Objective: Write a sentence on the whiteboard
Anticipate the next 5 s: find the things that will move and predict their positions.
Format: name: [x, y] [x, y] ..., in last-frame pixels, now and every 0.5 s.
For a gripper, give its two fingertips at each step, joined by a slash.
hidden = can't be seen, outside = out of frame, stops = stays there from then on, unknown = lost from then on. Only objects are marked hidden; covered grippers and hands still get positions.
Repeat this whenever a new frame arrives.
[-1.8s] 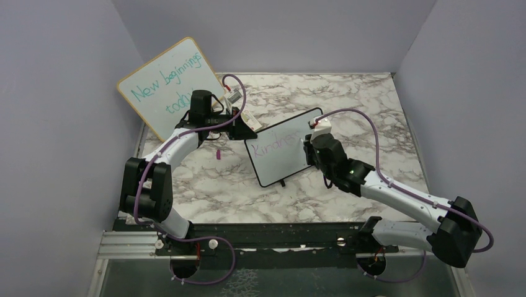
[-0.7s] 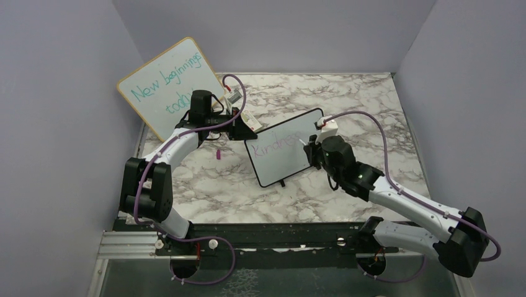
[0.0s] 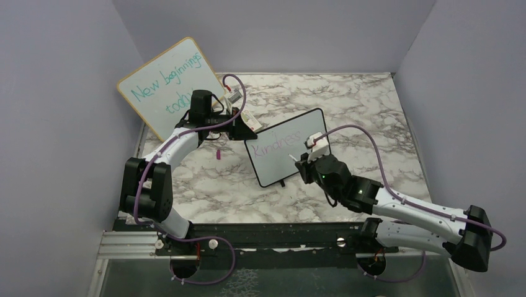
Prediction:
white marker pen: [302, 166] [285, 179] [276, 177] [270, 177] [269, 179] [269, 180] [271, 178] [272, 178] [272, 179] [272, 180] [277, 176]
robot's right gripper: [297, 162]/[299, 161] [282, 177]/[284, 176] [270, 175]/[272, 174] [266, 173]/[269, 172] [269, 174]/[271, 172] [269, 175]/[271, 174] [269, 177]/[271, 176] [271, 176]/[273, 174] [271, 176]/[274, 175] [274, 180]/[276, 178] [276, 177]/[279, 176]

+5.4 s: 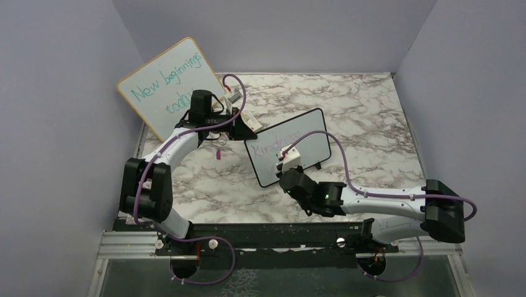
white marker pen: [283, 171] [281, 171] [280, 172] [278, 173] [278, 174] [279, 176] [280, 177] [282, 176] [292, 172] [297, 169] [294, 168]
robot's right gripper: [280, 171]/[283, 170] [278, 171]/[280, 170] [277, 172]/[279, 171] [276, 173]/[278, 171] [274, 175]/[277, 173] [282, 176]/[285, 175] [281, 180]/[283, 179] [279, 178]/[281, 177] [290, 170]/[292, 168] stops

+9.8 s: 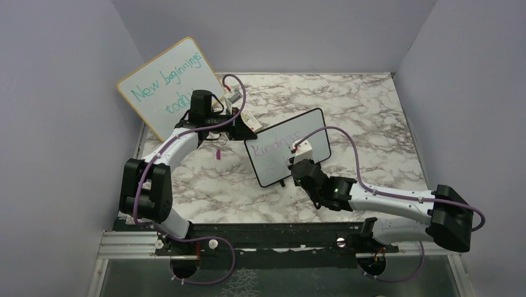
white marker pen: [295, 164] [296, 166] [298, 164] [297, 163] [297, 161] [299, 161] [301, 163] [305, 163] [307, 159] stops
robot's right gripper: [293, 165]/[295, 164] [294, 169]/[296, 168] [294, 164]/[296, 163] [293, 163]/[296, 162] [294, 161]/[296, 160] [296, 161]/[298, 160] [298, 166]/[300, 165] [301, 164]/[303, 163] [303, 159]/[305, 158] stops

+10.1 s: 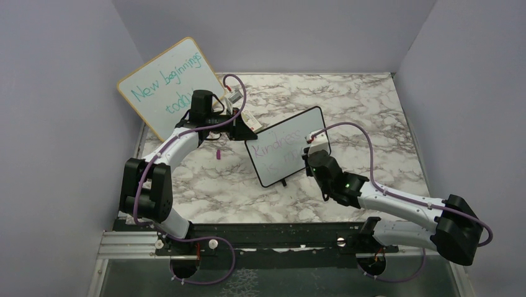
robot's right gripper: [307, 155]/[309, 154] [304, 155]/[307, 155] [303, 158]/[305, 157] [306, 163]/[309, 162] [308, 160]/[311, 159] [307, 153]/[309, 153] [306, 156]/[309, 155] [308, 164]/[311, 163] [308, 169]/[310, 168] stops

